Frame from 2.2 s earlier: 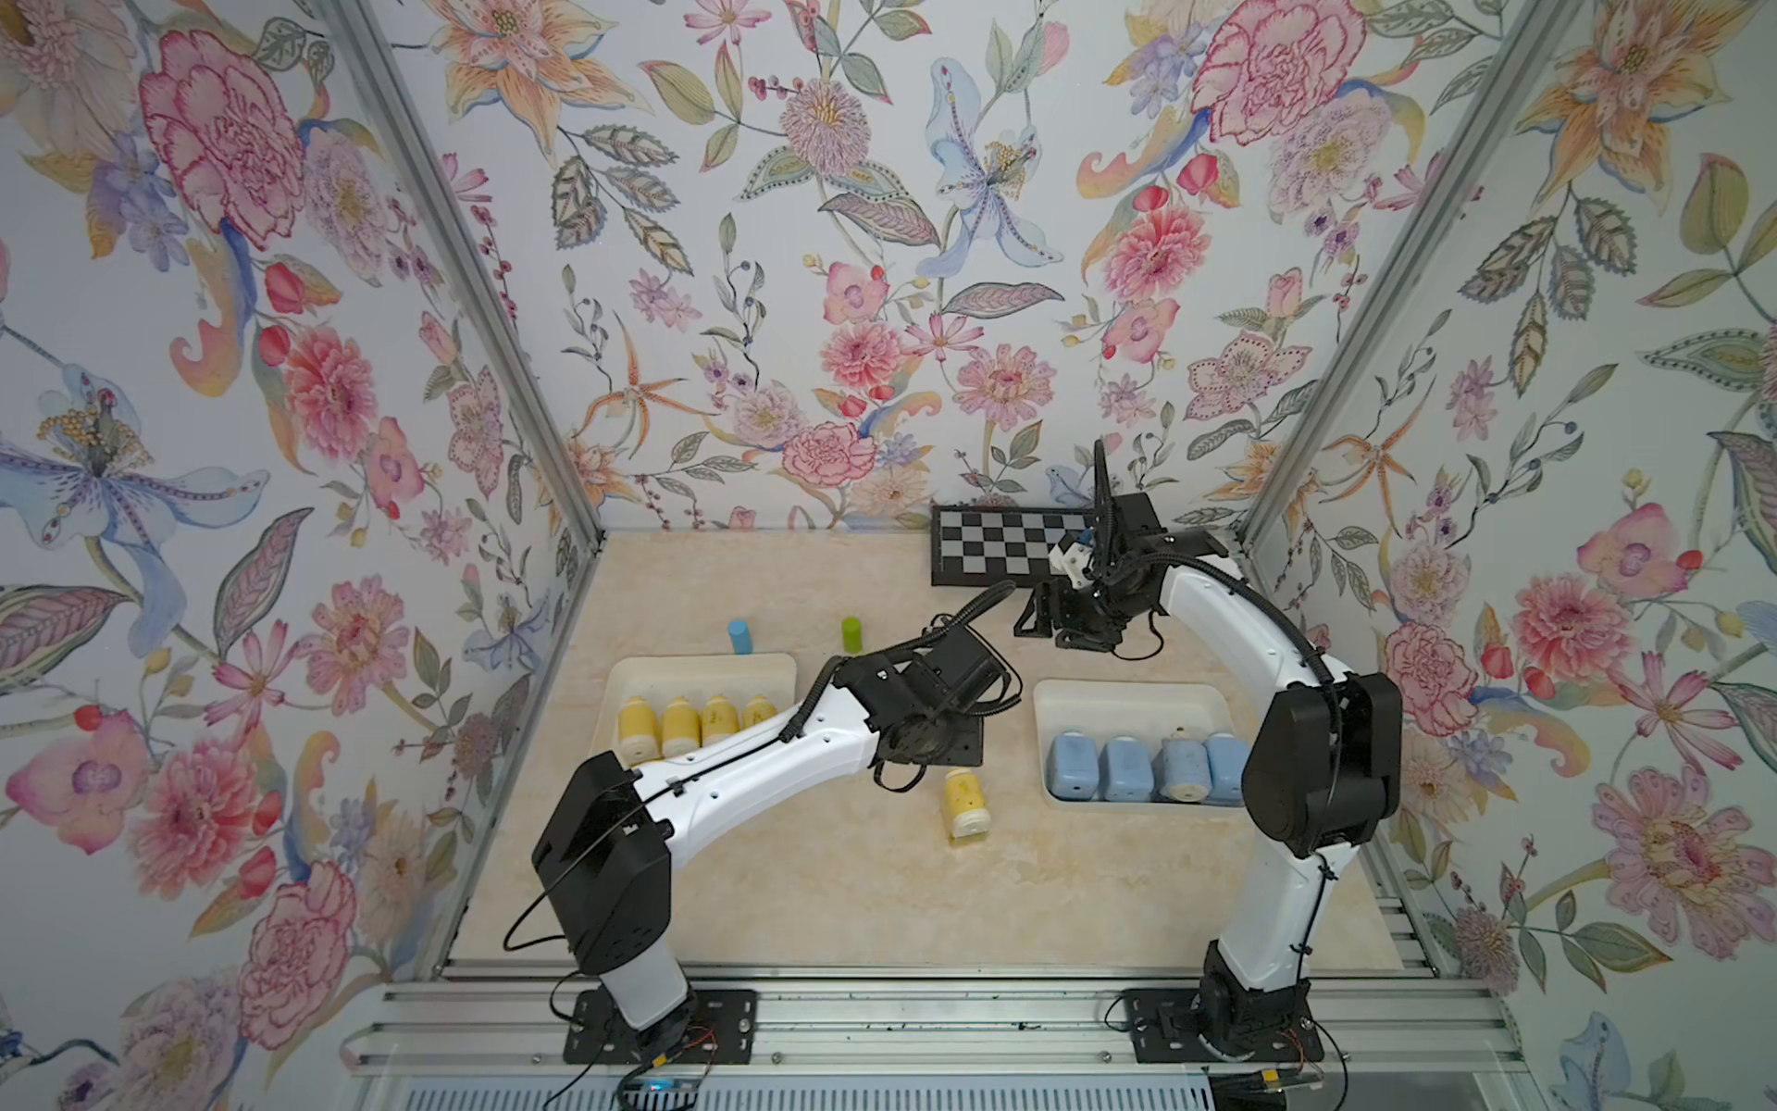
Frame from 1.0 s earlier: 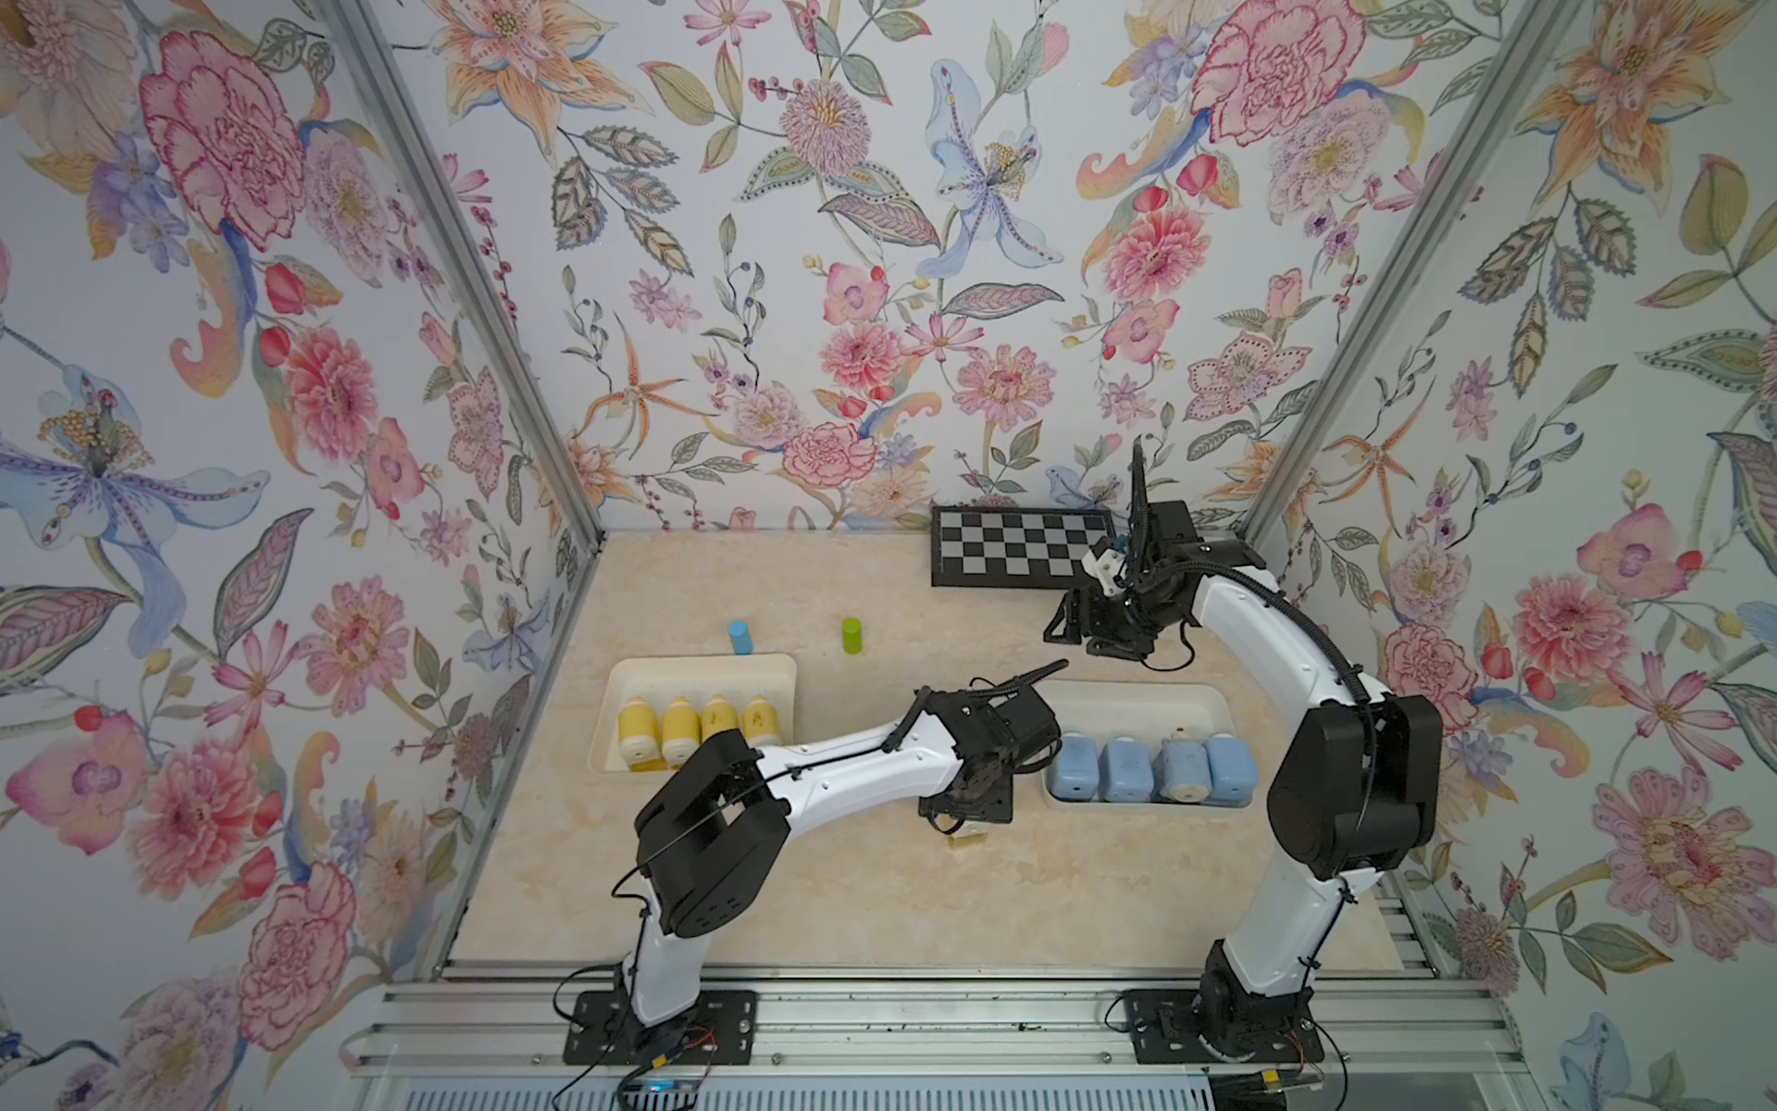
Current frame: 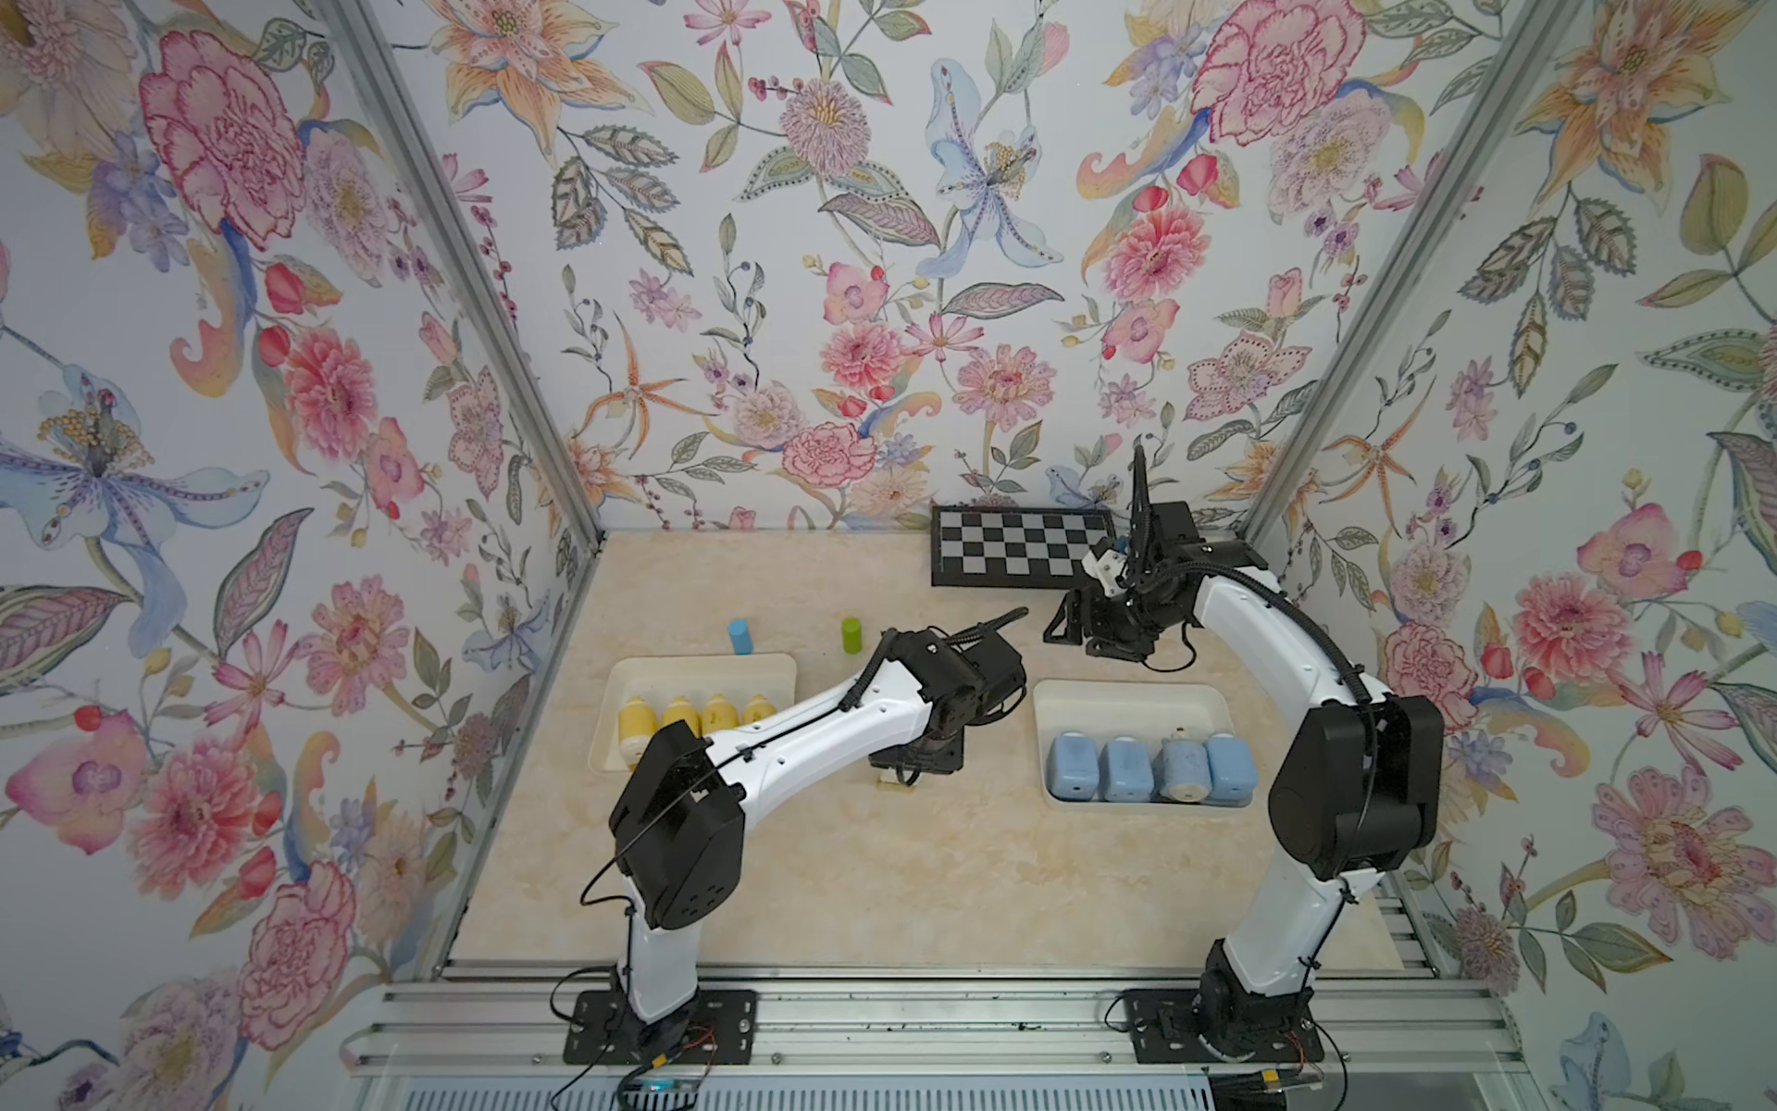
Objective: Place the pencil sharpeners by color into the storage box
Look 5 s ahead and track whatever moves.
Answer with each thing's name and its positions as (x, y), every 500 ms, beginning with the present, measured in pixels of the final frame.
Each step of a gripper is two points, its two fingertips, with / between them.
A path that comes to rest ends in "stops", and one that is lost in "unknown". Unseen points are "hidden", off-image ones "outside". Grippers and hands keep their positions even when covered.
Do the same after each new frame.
yellow pencil sharpener: (900, 750) hidden hidden hidden hidden (608, 728) (610, 729) (612, 732) (616, 733) (630, 733) (638, 733)
yellow pencil sharpener: (636, 730) hidden (636, 730) (636, 730) (638, 730) (641, 730) (643, 730) (645, 730) (650, 730) (668, 728) (678, 728)
robot's left gripper: (885, 751)/(921, 754) (766, 679)/(805, 677) (657, 674)/(697, 669) (588, 682)/(629, 676) (570, 706)/(610, 701) (559, 716)/(599, 711) (578, 715)/(617, 714) (586, 713)/(623, 713) (597, 714)/(633, 715) (617, 717)/(653, 720) (623, 728)/(658, 730)
robot's right gripper: (1046, 638)/(1086, 650) (1044, 637)/(1083, 650) (1023, 636)/(1062, 646) (993, 621)/(1030, 630) (988, 612)/(1024, 621) (984, 609)/(1019, 618) (977, 616)/(1012, 626) stops

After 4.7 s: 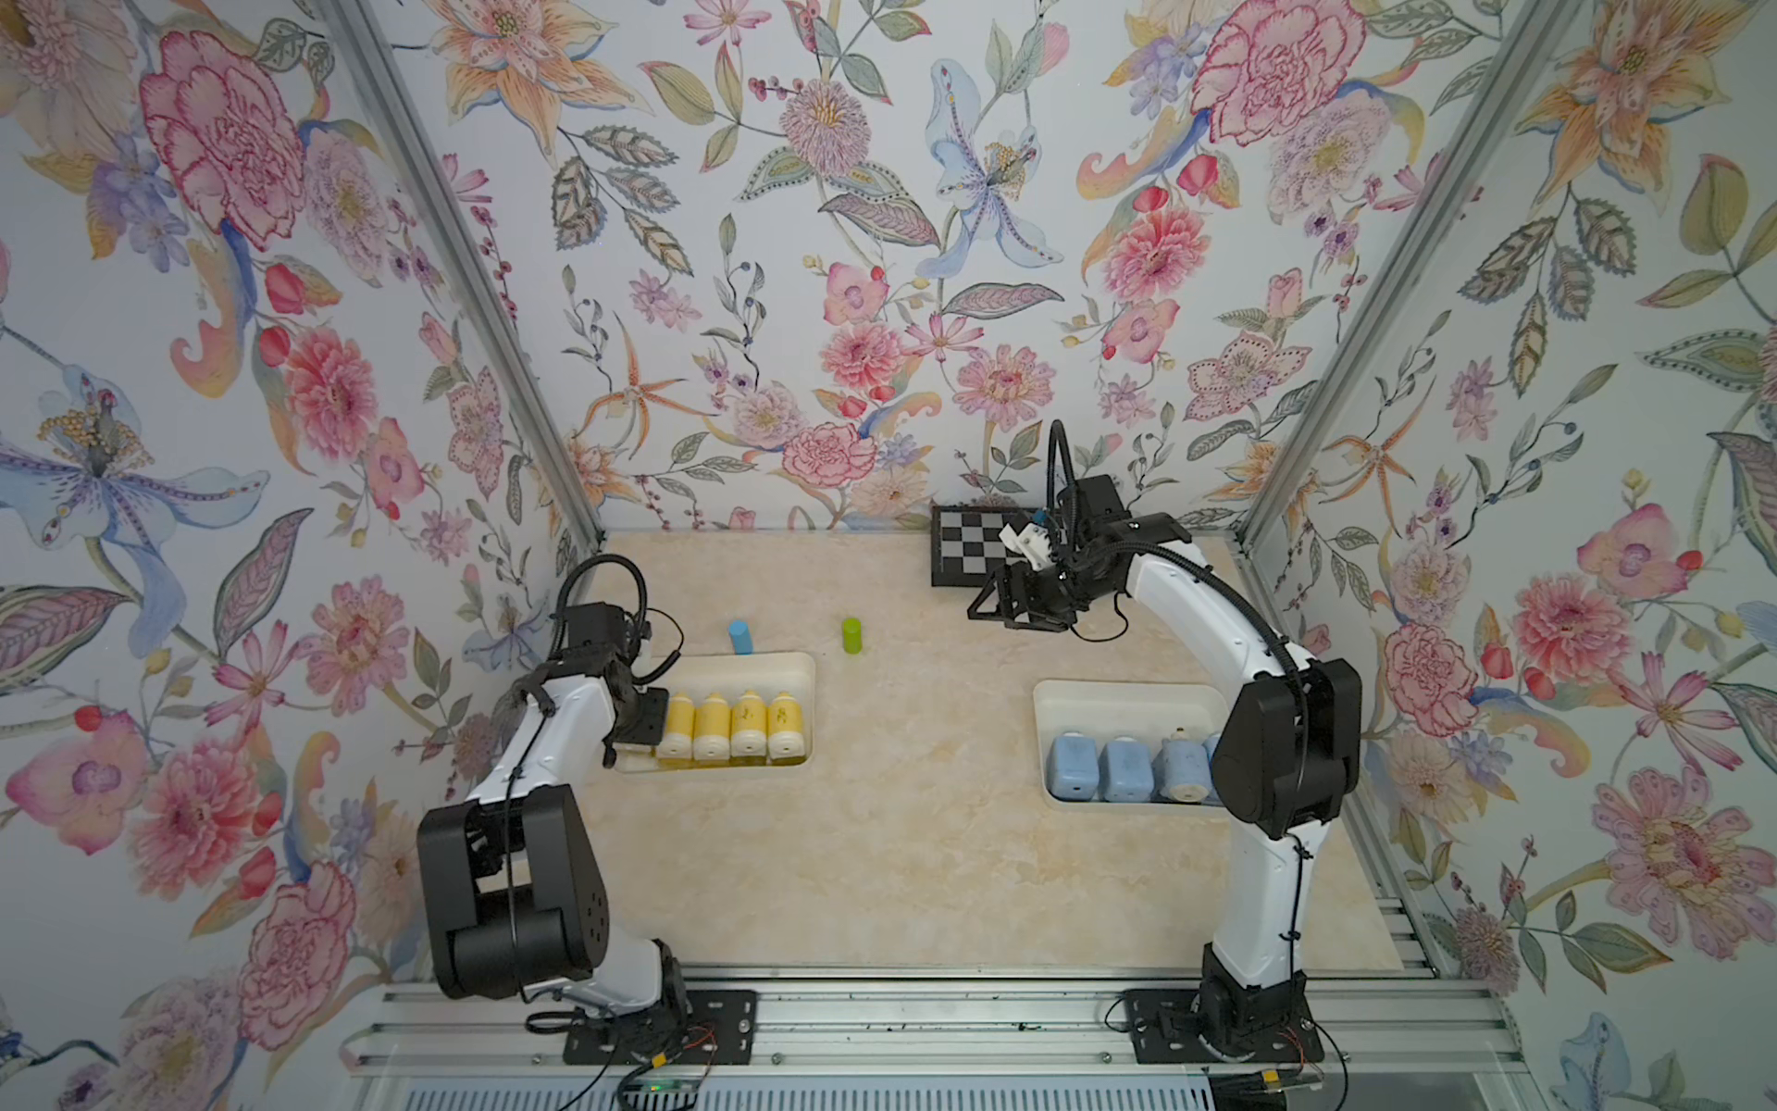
robot's left gripper: (620, 722)/(656, 725) (624, 730)/(659, 732) (609, 733)/(652, 734) (603, 725)/(647, 725) (598, 711)/(639, 710) (609, 703)/(634, 701) (618, 711)/(632, 709) (614, 708)/(637, 704) (609, 684)/(681, 669) (622, 654)/(694, 643) (615, 642)/(688, 634)
robot's right gripper: (969, 614)/(1004, 623) (968, 615)/(1003, 624) (966, 615)/(1001, 624) (966, 616)/(1000, 624) (965, 616)/(1000, 625) (965, 616)/(1000, 625) (965, 616)/(1000, 625) (965, 616)/(999, 625) (971, 621)/(1022, 632) (1017, 620)/(1077, 633) (1089, 604)/(1156, 622)

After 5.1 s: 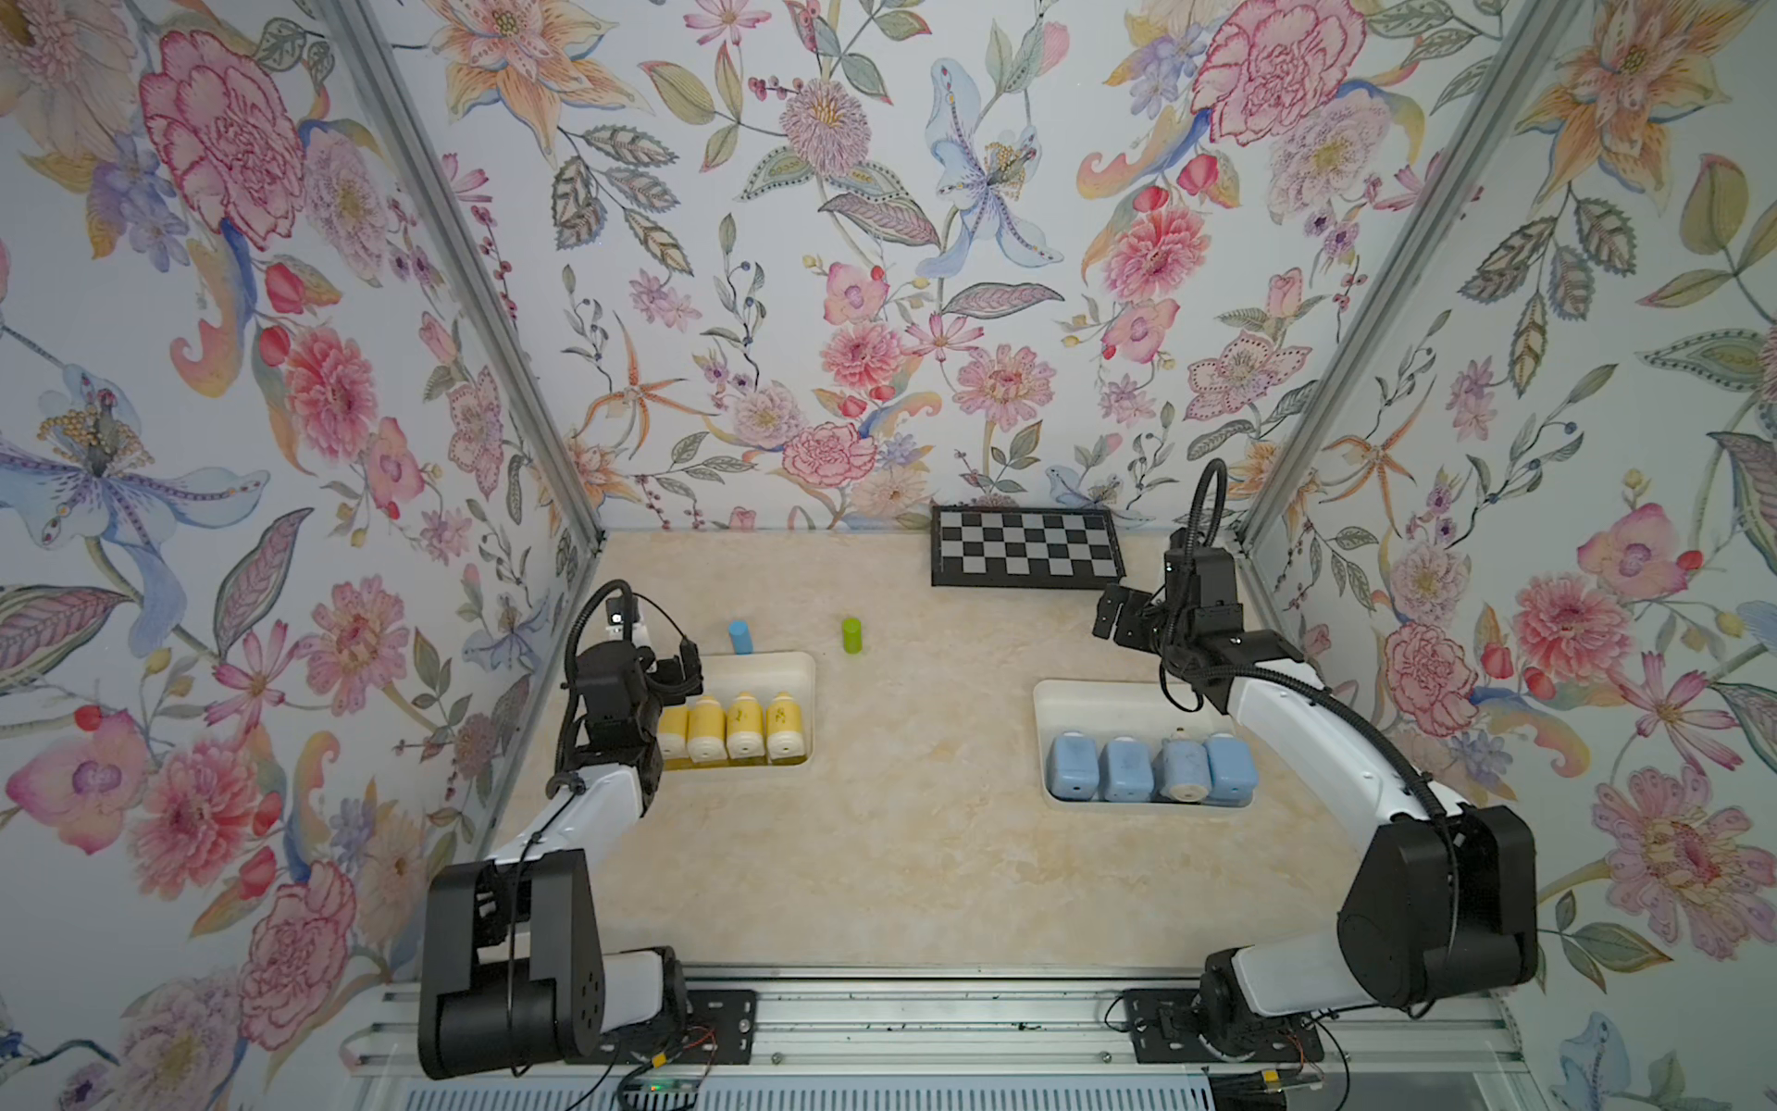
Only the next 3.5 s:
robot's left gripper: (611, 648)/(685, 640) (602, 670)/(677, 659) (603, 687)/(677, 675) (615, 683)/(690, 676) (626, 688)/(700, 684) stops
robot's right gripper: (1101, 604)/(1169, 621) (1118, 614)/(1191, 621) (1122, 644)/(1195, 650) (1148, 674)/(1222, 681) (1153, 679)/(1226, 687) (1145, 675)/(1216, 681) stops

